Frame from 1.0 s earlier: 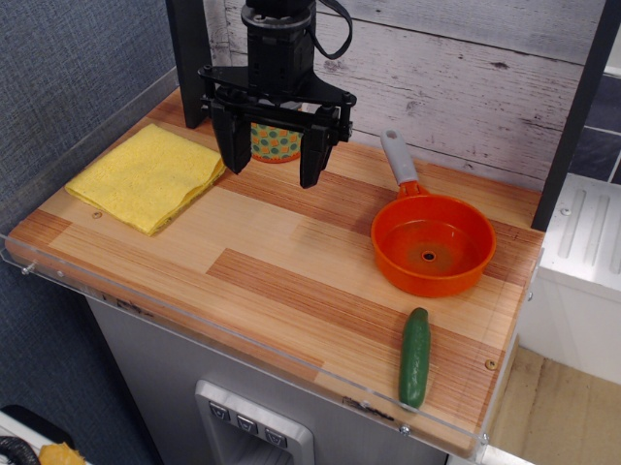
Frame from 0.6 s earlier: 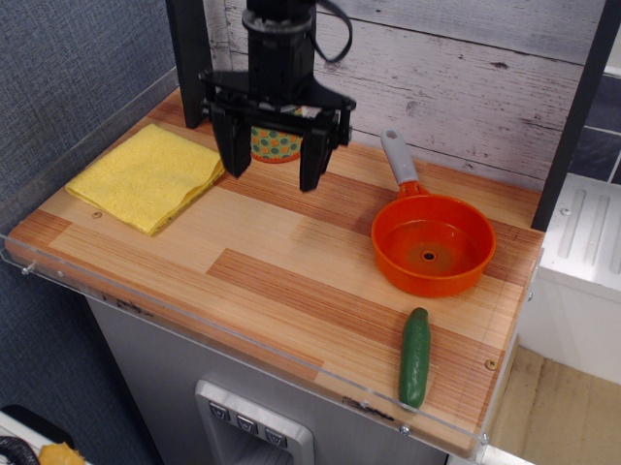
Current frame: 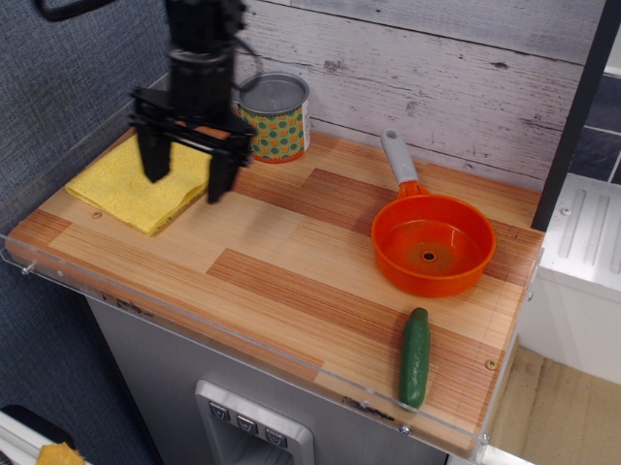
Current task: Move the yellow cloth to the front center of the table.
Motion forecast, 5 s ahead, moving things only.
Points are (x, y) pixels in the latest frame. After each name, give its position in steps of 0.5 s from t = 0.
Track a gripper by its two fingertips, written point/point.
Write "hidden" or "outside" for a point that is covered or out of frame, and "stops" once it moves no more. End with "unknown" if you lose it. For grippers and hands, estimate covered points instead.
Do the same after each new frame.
yellow cloth: (147, 177) (147, 177) (147, 177) (145, 188) (156, 222) (187, 242) (227, 254) (249, 273) stops
black gripper: (156, 181)/(214, 201) (120, 174)/(156, 187) (129, 172)/(137, 174) (131, 195)/(139, 197) (144, 231)/(151, 232) (176, 251)/(185, 253) (216, 263)/(226, 264) (234, 277)/(246, 279) (224, 255)/(251, 257) (206, 226)/(276, 236) (197, 152)/(271, 170)

